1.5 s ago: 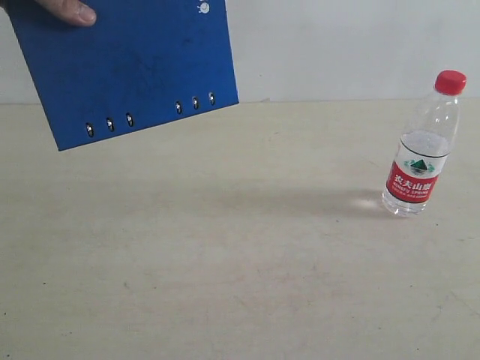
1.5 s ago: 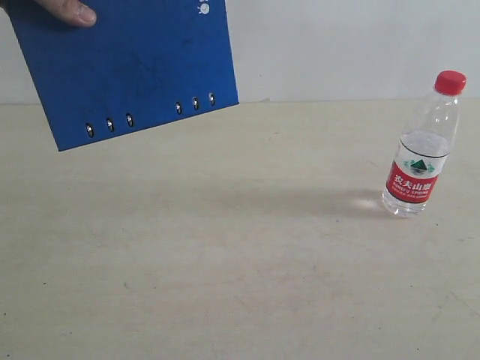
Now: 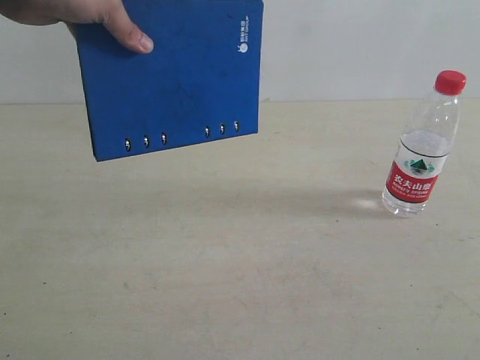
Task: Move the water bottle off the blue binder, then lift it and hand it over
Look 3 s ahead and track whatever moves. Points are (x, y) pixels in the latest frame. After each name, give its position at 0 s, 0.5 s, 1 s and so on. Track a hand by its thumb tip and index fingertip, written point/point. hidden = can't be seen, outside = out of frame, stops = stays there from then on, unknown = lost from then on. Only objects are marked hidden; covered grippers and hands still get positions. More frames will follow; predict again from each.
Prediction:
blue ring binder: (172, 74) (160, 71) (164, 80) (159, 82) (139, 66) (81, 47) (71, 61)
human hand: (151, 48)/(169, 22) (141, 42)/(159, 18) (149, 47)/(169, 22) (144, 48)/(176, 20) (118, 30)/(145, 9) (47, 3)/(75, 0) (36, 17)/(66, 0)

